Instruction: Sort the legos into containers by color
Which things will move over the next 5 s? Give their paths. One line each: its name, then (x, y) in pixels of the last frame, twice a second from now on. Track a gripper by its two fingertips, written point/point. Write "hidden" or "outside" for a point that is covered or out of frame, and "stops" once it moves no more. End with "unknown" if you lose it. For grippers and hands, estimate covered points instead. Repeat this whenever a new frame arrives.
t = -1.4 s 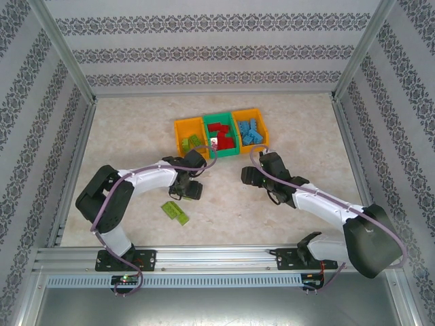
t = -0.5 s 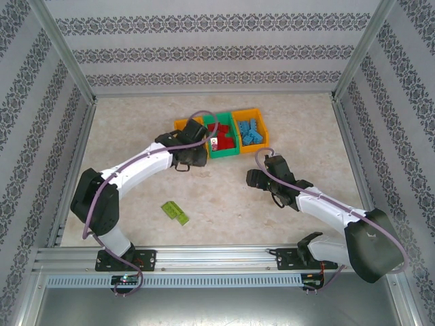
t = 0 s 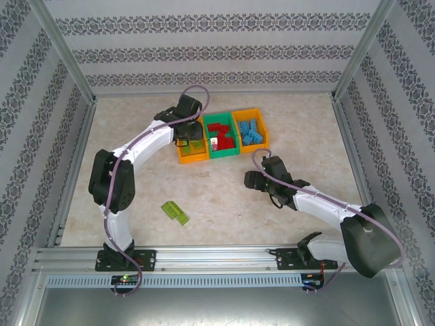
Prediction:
lime green lego brick: (169, 211) (169, 211) (169, 211) (169, 211) (169, 209) (176, 202) (182, 196) (186, 193) (186, 192) (186, 192) hidden
robot's left gripper: (191, 134)/(198, 133) (184, 131)/(207, 129) (164, 145)/(188, 143) (142, 165)/(165, 160) (140, 169)/(163, 163) (141, 171)/(163, 164) (141, 172)/(163, 166) (141, 172)/(163, 166) (141, 173)/(163, 167) stops
robot's right gripper: (249, 177)/(267, 180) (241, 182)/(259, 181) (196, 198)/(210, 186) (173, 216)/(184, 202) (176, 212)/(184, 201) (179, 206)/(183, 202) (184, 201)/(187, 199) (185, 199)/(192, 195) (184, 198)/(193, 193) (184, 196)/(192, 192) (187, 194)/(191, 192)

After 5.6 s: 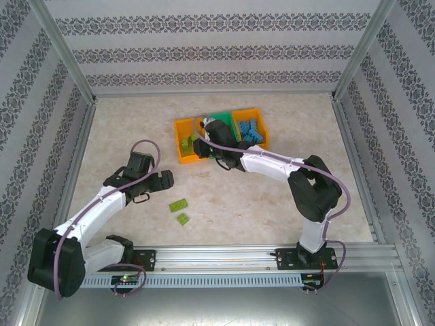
lime green lego brick: (178, 205) hidden hidden hidden (178, 205) (179, 205) (177, 206) hidden hidden (188, 138) (187, 139)
robot's left gripper: (146, 184)/(169, 179) (160, 195)/(183, 192) (163, 207)/(187, 203) (165, 209)/(189, 203) (167, 208)/(187, 202) (170, 206)/(188, 202) (171, 207)/(191, 204) (171, 205)/(185, 205) (174, 160)/(189, 159) (185, 133)/(199, 132) (177, 136)/(199, 134)
robot's right gripper: (195, 146)/(199, 145) (191, 138)/(199, 139) (191, 139)/(204, 140) (193, 143)/(207, 144) (197, 144)/(210, 145) (200, 141)/(213, 142) (201, 142)/(214, 144) (205, 142)/(218, 144) (218, 160)/(232, 161) (214, 186)/(228, 181) (201, 200)/(215, 191)

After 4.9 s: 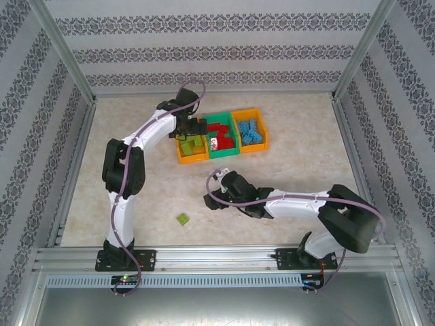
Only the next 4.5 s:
small square lime green lego: (183, 219) hidden hidden hidden hidden hidden (187, 151) stops
robot's left gripper: (179, 134)/(201, 131) (162, 136)/(186, 133) (149, 154)/(171, 147) (139, 161)/(161, 152) (136, 167)/(158, 159) (136, 169)/(158, 160) (121, 169)/(145, 161) (118, 166)/(142, 164) (129, 156)/(152, 156) (131, 154)/(154, 155)
robot's right gripper: (207, 197)/(221, 190) (175, 222)/(188, 207) (179, 223)/(185, 215) (187, 171)/(194, 167) (188, 138)/(194, 138) (181, 136)/(195, 137) (223, 125)/(247, 120) (285, 151)/(309, 153) (282, 148)/(305, 148) (281, 147)/(304, 148)

